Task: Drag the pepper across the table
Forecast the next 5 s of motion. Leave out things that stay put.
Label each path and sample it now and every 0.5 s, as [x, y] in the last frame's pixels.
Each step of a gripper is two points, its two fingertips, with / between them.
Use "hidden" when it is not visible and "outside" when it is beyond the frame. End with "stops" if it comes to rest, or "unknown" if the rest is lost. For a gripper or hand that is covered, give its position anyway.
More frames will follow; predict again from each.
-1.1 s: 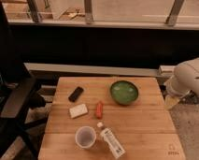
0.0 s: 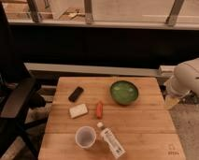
robot's right gripper: [167, 108]/[166, 86] [167, 108]/[166, 86] [161, 104]/[158, 82] [138, 105]/[130, 85] [127, 111]/[117, 91] [115, 115]/[104, 96] [105, 111]/[92, 97] [106, 111]/[92, 97] [110, 116]/[97, 103] [107, 115]/[94, 102] [103, 114]/[97, 109]

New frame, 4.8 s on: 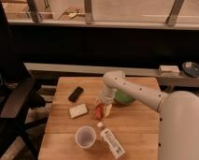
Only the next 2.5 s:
red pepper: [99, 111] [100, 112] [105, 119] [115, 122] [127, 124] [139, 129]
white-labelled plastic bottle: [112, 141] [112, 141] [113, 144] stops
robot's right gripper: [104, 115]/[95, 107] [102, 112]/[101, 111] [108, 117]/[108, 116] [118, 120]/[117, 119] [130, 122]/[130, 121] [143, 128]/[143, 126]

